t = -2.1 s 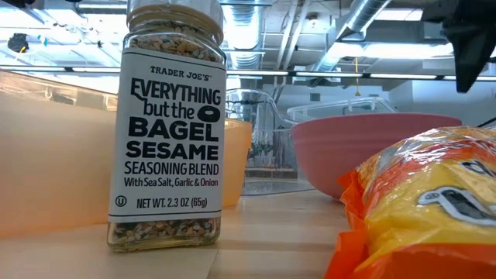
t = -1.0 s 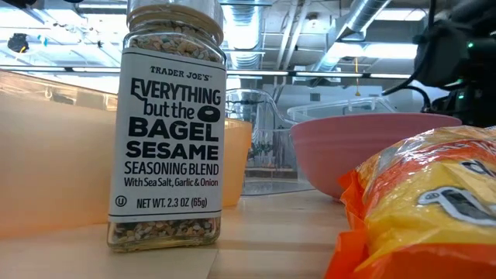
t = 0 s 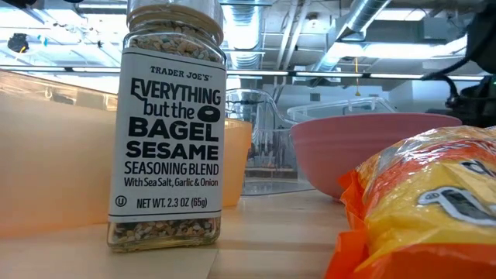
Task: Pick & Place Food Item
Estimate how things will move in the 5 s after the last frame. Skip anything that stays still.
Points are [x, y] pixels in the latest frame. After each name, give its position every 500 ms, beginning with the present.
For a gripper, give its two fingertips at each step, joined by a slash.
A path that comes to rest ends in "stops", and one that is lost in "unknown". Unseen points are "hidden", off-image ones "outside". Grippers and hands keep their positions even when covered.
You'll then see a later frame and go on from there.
gray-green utensil: hidden hidden [438, 33] [333, 6] [276, 32] [234, 60] [247, 98] [256, 120] [264, 160] [267, 184] [267, 184]
robot's right gripper: [490, 187]/[491, 187] [449, 124]/[449, 124] [387, 36]/[387, 36] outside [265, 4]/[265, 4] [227, 68]/[227, 68] [244, 107]/[244, 107] [255, 121]/[255, 121] [259, 125]/[257, 124] [259, 121]/[257, 121] [262, 52]/[261, 56]

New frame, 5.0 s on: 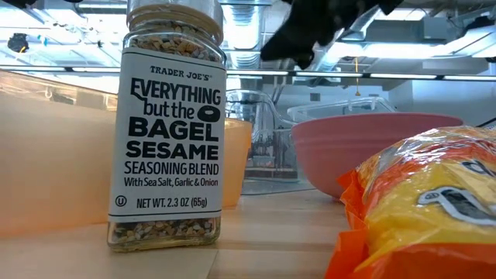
robot's right gripper: [262, 52]/[261, 56] [303, 3]/[302, 17] outside outside outside outside outside outside outside outside outside

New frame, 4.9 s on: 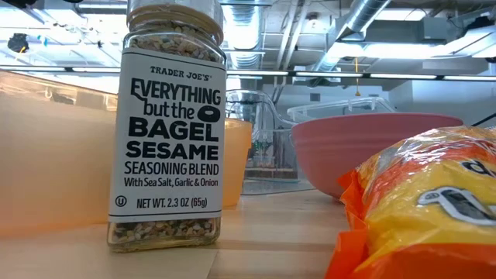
ramen packet: hidden hidden [481, 97] hidden hidden hidden hidden hidden hidden hidden [467, 118]
robot's right gripper: outside outside [456, 28]/[456, 28] [383, 24]/[383, 24] [386, 22]/[386, 22] [427, 45]/[436, 50] [458, 104]/[474, 113] [454, 146]/[466, 153] [443, 162]/[452, 170] [442, 161]/[443, 161] [456, 117]/[456, 117]

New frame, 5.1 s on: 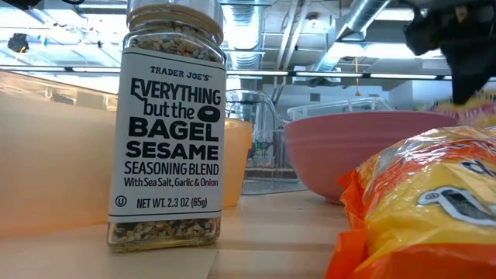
ramen packet: [467, 118] [422, 50] [399, 72] [376, 93] [353, 115] hidden hidden hidden hidden hidden hidden
robot's right gripper: [457, 103]/[457, 103] [417, 29]/[417, 29] [365, 35]/[365, 35] [350, 73]/[350, 73] [352, 100]/[352, 100] [348, 121]/[348, 121] [345, 133]/[345, 133] [347, 133]/[348, 132] [346, 118]/[350, 118] [349, 73]/[354, 76] [380, 10]/[382, 19]

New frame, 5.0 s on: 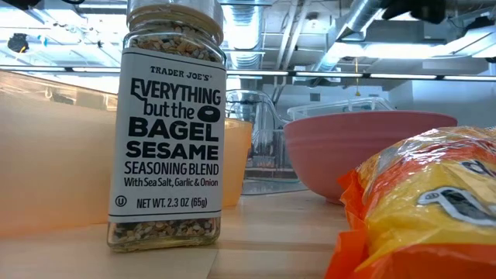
robot's right gripper: [380, 10]/[382, 19] [419, 22]/[424, 30] outside outside outside outside outside outside outside outside outside

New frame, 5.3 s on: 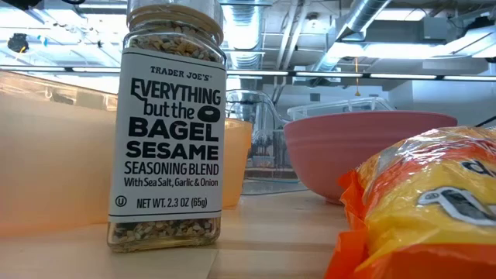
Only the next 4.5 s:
teal-handled spoon: hidden hidden [299, 17] [261, 62] [263, 90] [265, 119] [266, 146] [267, 172] [267, 182] [267, 182]
robot's right gripper: outside outside outside [248, 67]/[248, 67] [252, 119]/[252, 119] [254, 123]/[254, 123] [254, 123]/[253, 122] [245, 63]/[246, 66] outside outside

